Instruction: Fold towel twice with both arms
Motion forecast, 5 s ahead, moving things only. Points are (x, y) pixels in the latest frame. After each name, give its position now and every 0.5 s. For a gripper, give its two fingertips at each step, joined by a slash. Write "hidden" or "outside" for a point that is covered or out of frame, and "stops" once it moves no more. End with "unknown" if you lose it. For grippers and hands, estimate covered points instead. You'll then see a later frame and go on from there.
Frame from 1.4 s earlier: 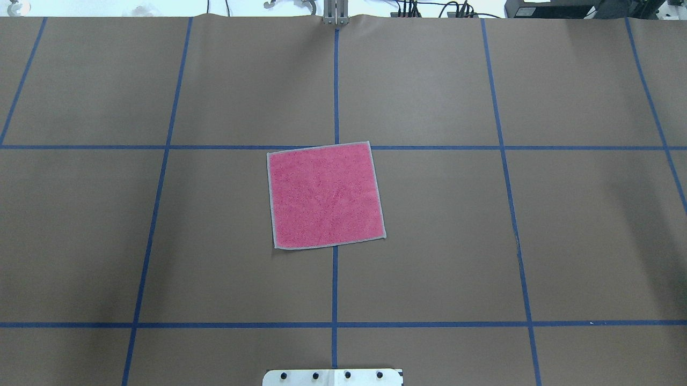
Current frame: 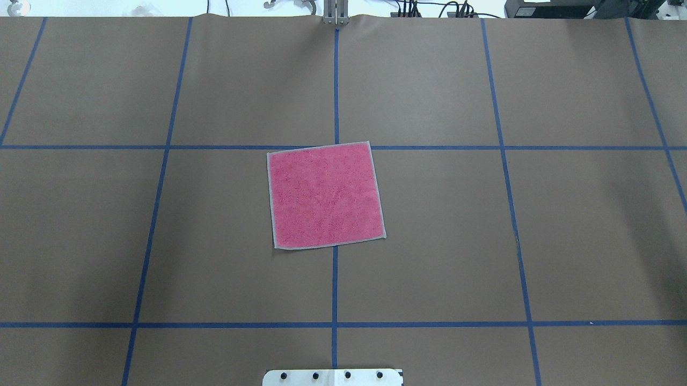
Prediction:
robot's left gripper: outside outside outside/(6, 171) (75, 176)/(114, 155) (157, 195)/(193, 170) (213, 233)/(248, 207) (228, 248)/(263, 223) stops
robot's right gripper: outside outside outside (652, 164)/outside (555, 157)/(591, 168) (481, 168)/(517, 184) (408, 186)/(444, 207) (371, 197)/(401, 222) (371, 205)/(396, 228) (372, 217)/(393, 235) (373, 221)/(393, 239)

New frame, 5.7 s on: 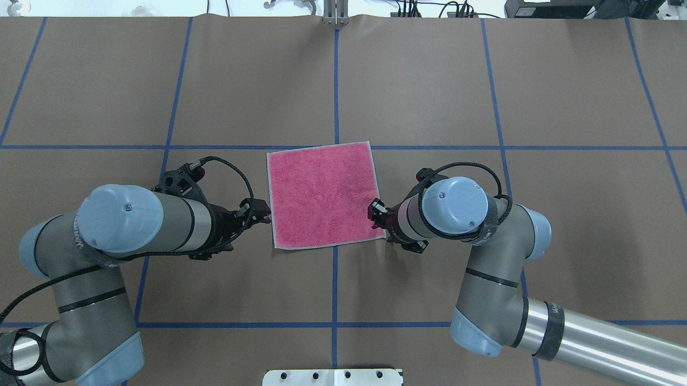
pink and grey towel: (325, 196) (326, 196) (326, 196) (327, 198) (332, 206) (337, 214) stops
robot's left gripper: (233, 245)/(267, 220) (233, 245)/(267, 220) (233, 246)/(267, 219) (237, 248)/(270, 221) (241, 249)/(274, 222) (249, 252)/(281, 225) (263, 254)/(294, 230) (268, 260)/(296, 239) (274, 264)/(295, 249) (280, 261)/(291, 253) (282, 260)/(287, 256)
robot's right gripper: (374, 224)/(391, 239) (377, 229)/(388, 238) (383, 232)/(384, 233) (386, 232)/(387, 232) (391, 244)/(392, 245) (388, 260)/(388, 261) stops

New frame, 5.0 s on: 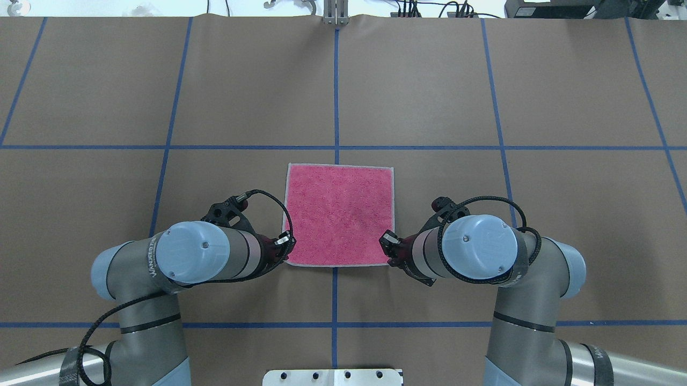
pink and grey towel: (339, 216) (340, 216) (342, 217) (345, 218) (345, 214) (344, 206) (344, 202) (343, 196) stops
robot's left gripper: (282, 260)/(287, 256) (286, 258)/(286, 258) (288, 259)/(288, 259) (291, 260)/(291, 260) (294, 254)/(294, 254) (293, 223)/(293, 223) (292, 199)/(292, 199) (294, 183)/(294, 182) (291, 177)/(291, 177) stops
robot's right gripper: (392, 260)/(392, 261) (392, 260)/(393, 260) (397, 259)/(397, 260) (401, 261)/(401, 261) (403, 247)/(404, 247) (393, 216)/(394, 216) (391, 194)/(391, 194) (387, 179)/(387, 179) (391, 169)/(391, 170) stops

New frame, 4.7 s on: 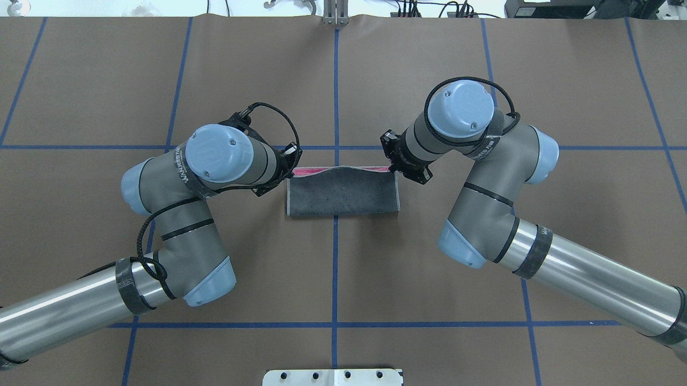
pink and grey towel: (342, 192) (342, 192) (342, 191) (342, 191) (342, 190) (342, 190) (342, 190) (342, 190) (345, 194) (347, 200) (347, 234)
robot's left gripper: (289, 174)/(289, 174) (288, 175)/(288, 175) (286, 177)/(290, 172) (276, 184)/(302, 158) (277, 187)/(304, 158) (277, 187)/(304, 159) (278, 188)/(305, 159) (278, 188)/(305, 159) (280, 187)/(307, 158) (283, 185)/(311, 155) (284, 186)/(312, 155)
robot's right gripper: (393, 168)/(393, 169) (393, 168)/(393, 169) (387, 161)/(397, 172) (380, 149)/(406, 178) (383, 162)/(409, 192) (383, 186)/(403, 212) (384, 195)/(401, 216) (393, 205)/(394, 207) (395, 207)/(395, 207) (391, 242)/(391, 243) (373, 284)/(373, 285)

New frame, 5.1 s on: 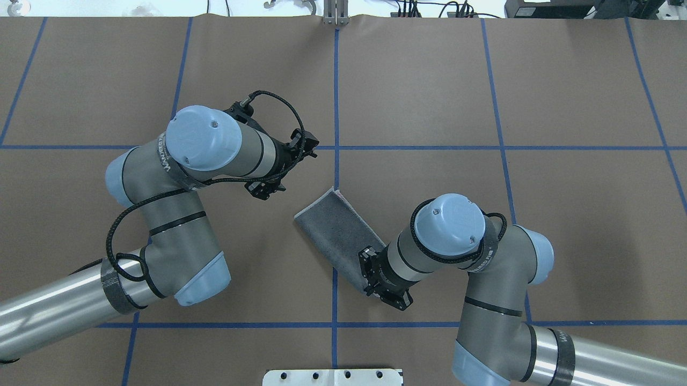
pink and grey towel: (347, 243) (345, 251) (345, 259) (346, 259) (346, 259) (346, 259) (346, 259) (347, 259) (344, 255) (340, 243) (335, 219)
robot's left gripper: (284, 186)/(312, 155) (283, 187)/(312, 157) (284, 201)/(313, 171) (288, 218)/(315, 193) (292, 229)/(315, 214) (297, 233)/(312, 224) (297, 233)/(310, 225) (300, 231)/(306, 227) (304, 225)/(305, 225) (308, 198)/(309, 198) (320, 170)/(321, 170)
robot's right gripper: (369, 289)/(370, 290) (356, 305)/(357, 307) (354, 264)/(376, 294) (373, 203)/(399, 239) (378, 194)/(405, 229) (380, 194)/(406, 228) (381, 194)/(407, 228) (382, 194)/(408, 228) (384, 189)/(410, 224) (386, 183)/(412, 218) (388, 179)/(414, 214)

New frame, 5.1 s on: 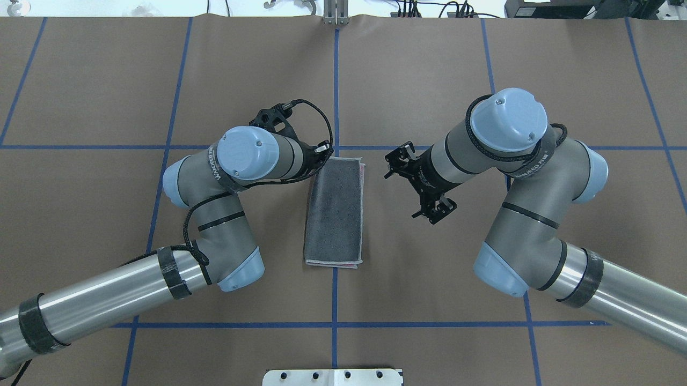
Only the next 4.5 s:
pink and grey towel: (334, 212) (334, 212) (334, 212) (334, 212) (334, 212) (334, 212) (335, 212) (336, 207) (338, 201) (339, 195)
robot's left gripper: (318, 165)/(320, 165) (291, 170)/(319, 154) (276, 211)/(306, 189) (292, 246)/(318, 225) (303, 258)/(319, 246) (305, 262)/(319, 251) (312, 258)/(315, 256) (318, 256)/(318, 256) (328, 235)/(328, 234) (331, 192)/(332, 192)
robot's right gripper: (389, 177)/(414, 213) (404, 164)/(429, 199) (417, 156)/(443, 190) (423, 157)/(450, 192) stops

